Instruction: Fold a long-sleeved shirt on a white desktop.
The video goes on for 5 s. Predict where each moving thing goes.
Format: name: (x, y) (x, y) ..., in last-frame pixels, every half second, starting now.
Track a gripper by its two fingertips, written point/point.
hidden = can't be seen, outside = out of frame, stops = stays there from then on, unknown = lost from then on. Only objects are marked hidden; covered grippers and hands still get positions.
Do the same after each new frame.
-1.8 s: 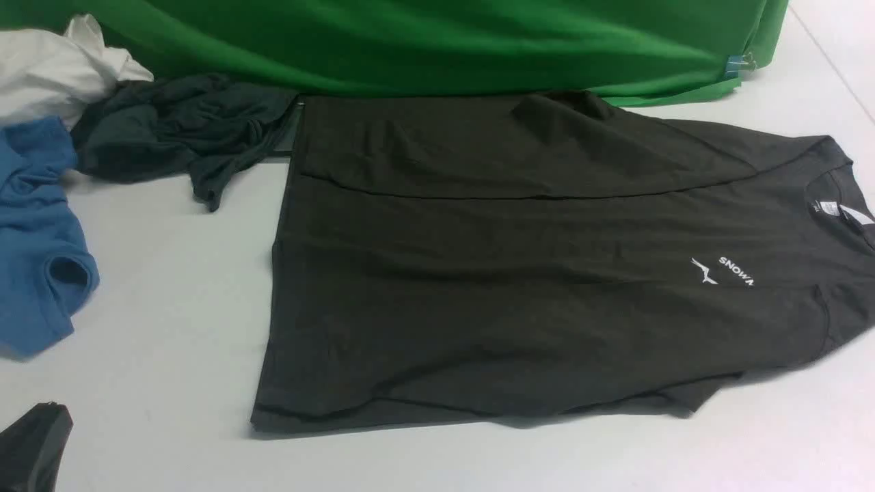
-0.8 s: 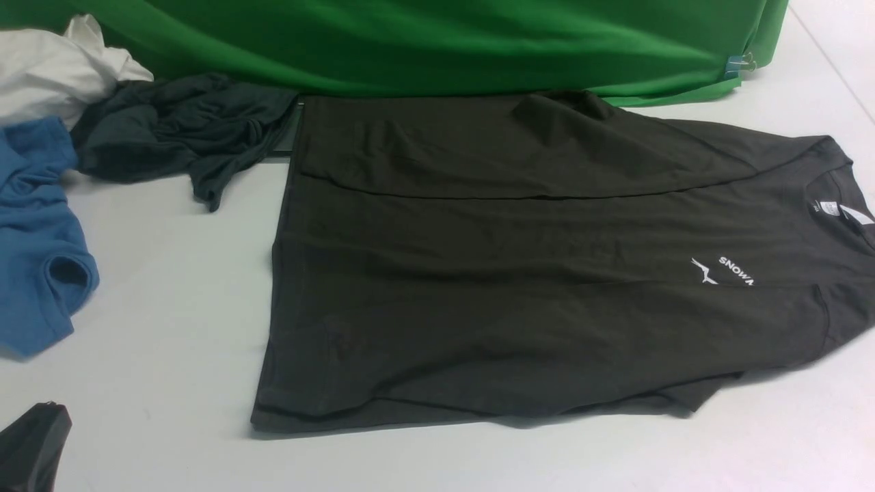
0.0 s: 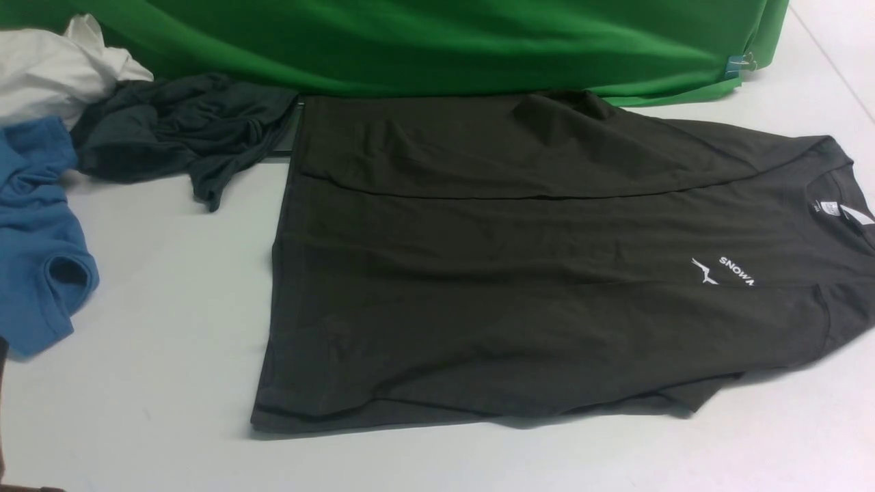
robot's left gripper: outside outside outside (134, 153)/(139, 152) (224, 299)/(228, 299) (249, 332)/(276, 330) (260, 297)/(312, 313) (277, 335)/(314, 351) (292, 340)/(299, 343) (276, 326)/(294, 334) (288, 314)/(338, 345)
robot's right gripper: outside outside outside outside (827, 160)/(859, 164) (824, 150)/(857, 154) stops

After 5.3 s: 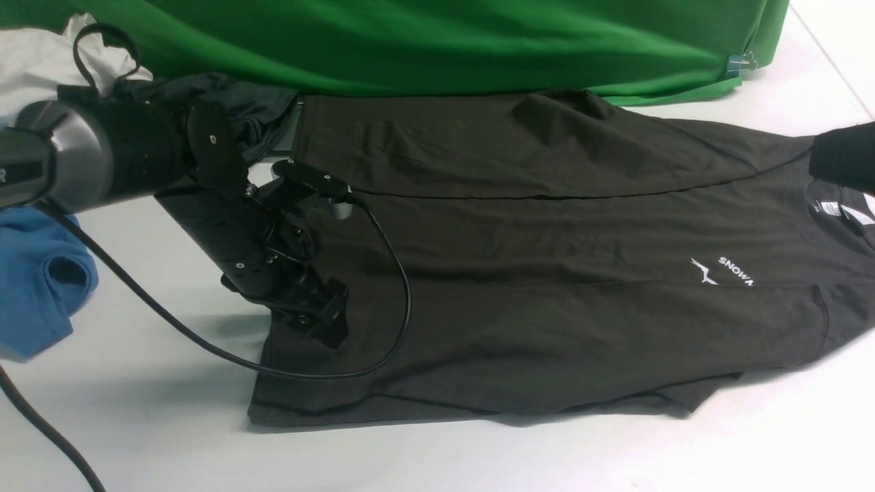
robot's left gripper: (293, 310)/(338, 340) (298, 327)/(328, 347) (288, 334)/(311, 351) (288, 333)/(304, 345) (292, 343)/(295, 345) (301, 295)/(304, 297) (307, 206)/(310, 208) (302, 206)/(306, 208) (266, 201)/(320, 217) (270, 207)/(335, 216) (284, 140)/(329, 114)
robot's right gripper: (824, 153)/(857, 156) (824, 153)/(857, 156) (825, 160)/(858, 163) (825, 162)/(858, 164) (825, 162)/(858, 164) (825, 162)/(858, 164) (824, 155)/(857, 156) (824, 154)/(858, 156) (825, 172)/(859, 173) (808, 163)/(841, 155) (750, 187)/(781, 179)

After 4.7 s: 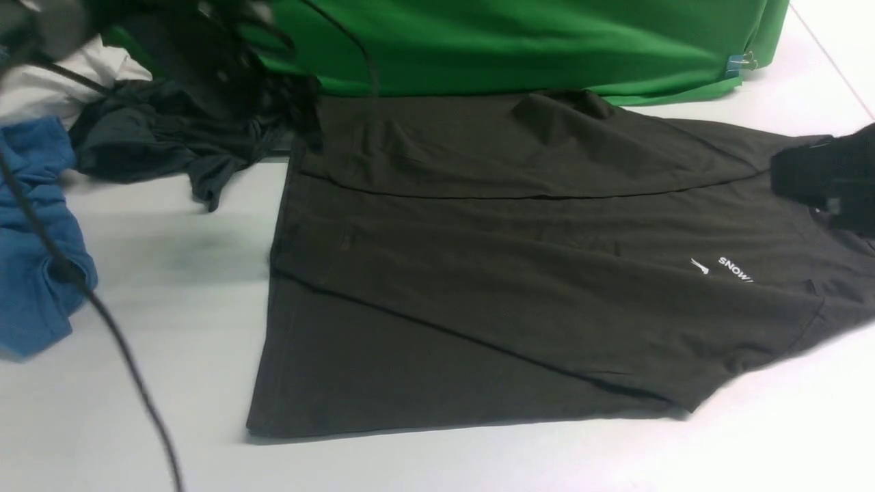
robot's left gripper: (253, 154)/(318, 146) (300, 156)/(337, 133) (297, 159)/(333, 147) (303, 167)/(340, 158) (297, 158)/(334, 149) (304, 160)/(330, 154) (313, 159)/(321, 157) (324, 161)/(326, 160) (311, 152)/(314, 152) (281, 172)/(284, 172) (294, 228)/(298, 227)
robot's right gripper: (782, 172)/(814, 164) (744, 178)/(775, 171) (742, 147)/(773, 141) (742, 141)/(773, 135) (742, 133)/(773, 127) (742, 132)/(773, 126) (742, 131)/(773, 126) (742, 131)/(773, 126) (742, 131)/(773, 126) (742, 140)/(773, 135) (742, 140)/(773, 135)

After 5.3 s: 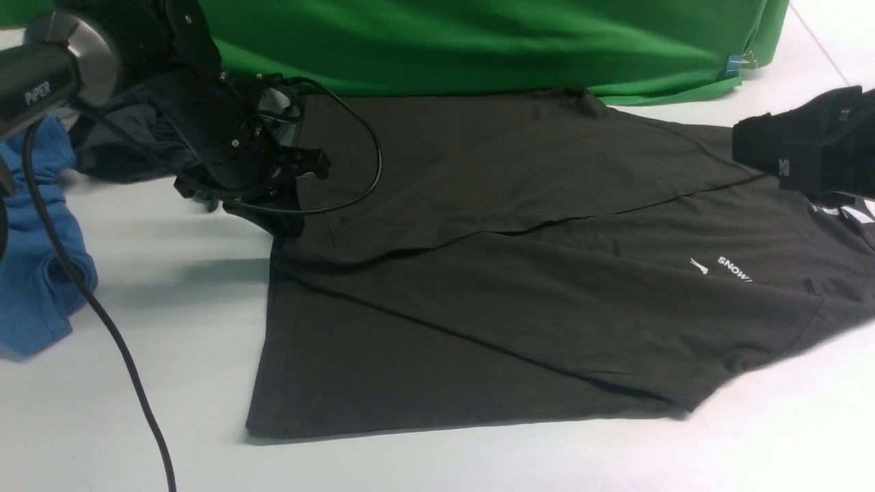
dark grey long-sleeved shirt: (541, 256) (541, 256) (541, 256) (541, 256) (541, 256) (541, 256) (547, 265) (560, 287) (555, 253) (566, 227) (566, 227)
robot's left gripper: (287, 230)/(299, 229) (249, 250)/(308, 244) (198, 415)/(265, 405) (247, 423)/(290, 414) (267, 422)/(270, 422) (267, 418)/(270, 418) (253, 393)/(255, 392) (220, 366)/(223, 366) (250, 196)/(252, 196) (318, 118)/(328, 117) (274, 97)/(329, 94)
robot's right gripper: (742, 140)/(774, 134) (746, 142)/(777, 132) (703, 165)/(733, 155) (725, 266)/(762, 239) (704, 390)/(722, 352) (681, 405)/(697, 369) (709, 396)/(711, 393) (763, 433)/(765, 430) (735, 222)/(738, 219) (661, 162)/(667, 156) (667, 85)/(714, 62)

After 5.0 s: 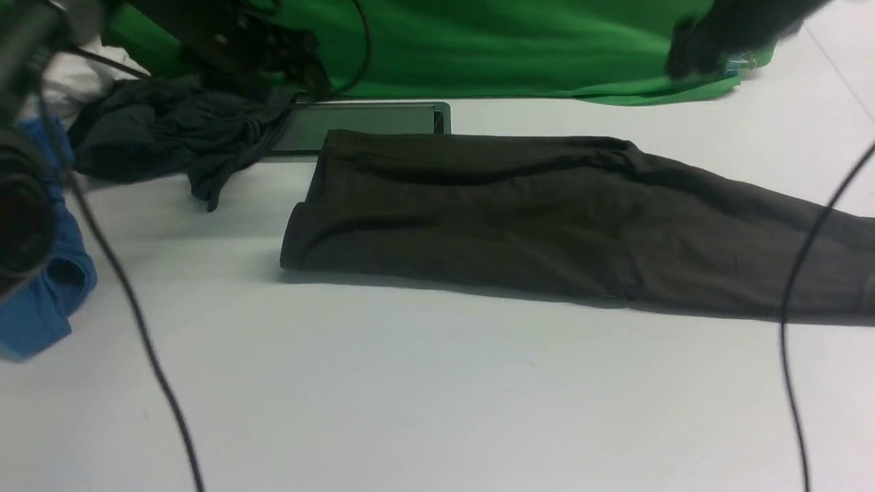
dark grey long-sleeved shirt: (566, 227) (566, 227) (566, 227) (566, 224) (565, 223) (565, 223) (565, 223) (565, 223) (565, 223) (565, 224) (520, 242)
robot's left gripper: (268, 92)/(323, 90) (320, 87)/(331, 137) (343, 141)/(345, 178) (355, 148)/(356, 154) (351, 95)/(353, 99) (343, 88)/(367, 113) outside (188, 165)/(252, 134) (282, 268)/(330, 225) (303, 260)/(332, 233) (249, 295)/(259, 287)
robot's right gripper: (671, 69)/(718, 48) (576, 77)/(605, 60) (554, 105)/(582, 90) (554, 106)/(582, 91) (555, 106)/(582, 92) (557, 112)/(585, 98) outside outside (690, 196)/(728, 183) (689, 191)/(727, 178) (690, 168)/(696, 168)

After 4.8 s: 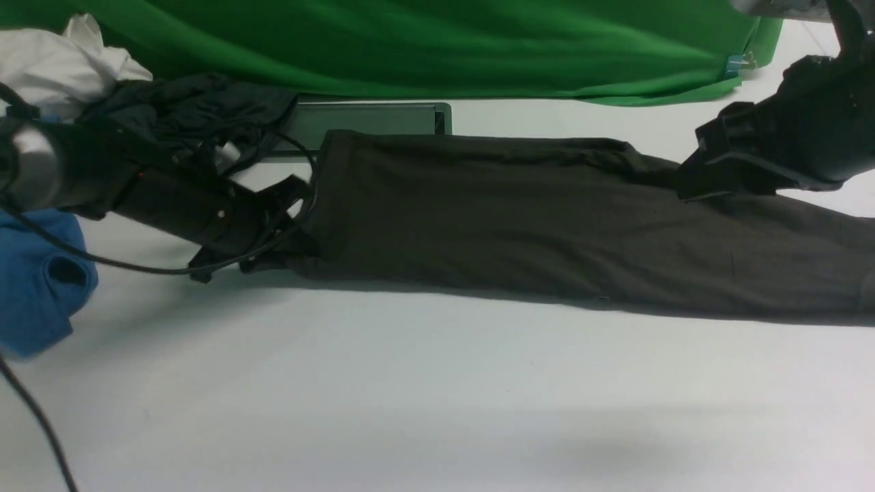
dark grey long-sleeved shirt: (565, 227) (454, 265) (481, 241) (578, 246) (692, 265) (693, 266) (694, 266) (635, 270) (488, 278) (401, 281) (405, 277)
robot's left gripper: (299, 269)/(309, 262) (145, 342)/(156, 332) (161, 215)/(170, 206) (646, 67)/(659, 63) (795, 269)/(837, 273) (591, 156)/(660, 167) (524, 285)/(587, 278) (520, 303)/(526, 303) (288, 343)/(295, 342) (229, 306)/(259, 303) (186, 299)/(257, 295)
robot's right gripper: (682, 185)/(716, 184) (690, 105)/(692, 105) (708, 73)/(710, 73) (769, 24)/(772, 24) (781, 30)/(788, 31) outside (772, 68)/(795, 69) (706, 109)/(730, 110) (590, 178)/(614, 177) (433, 205)/(454, 198) (481, 293)/(497, 281)

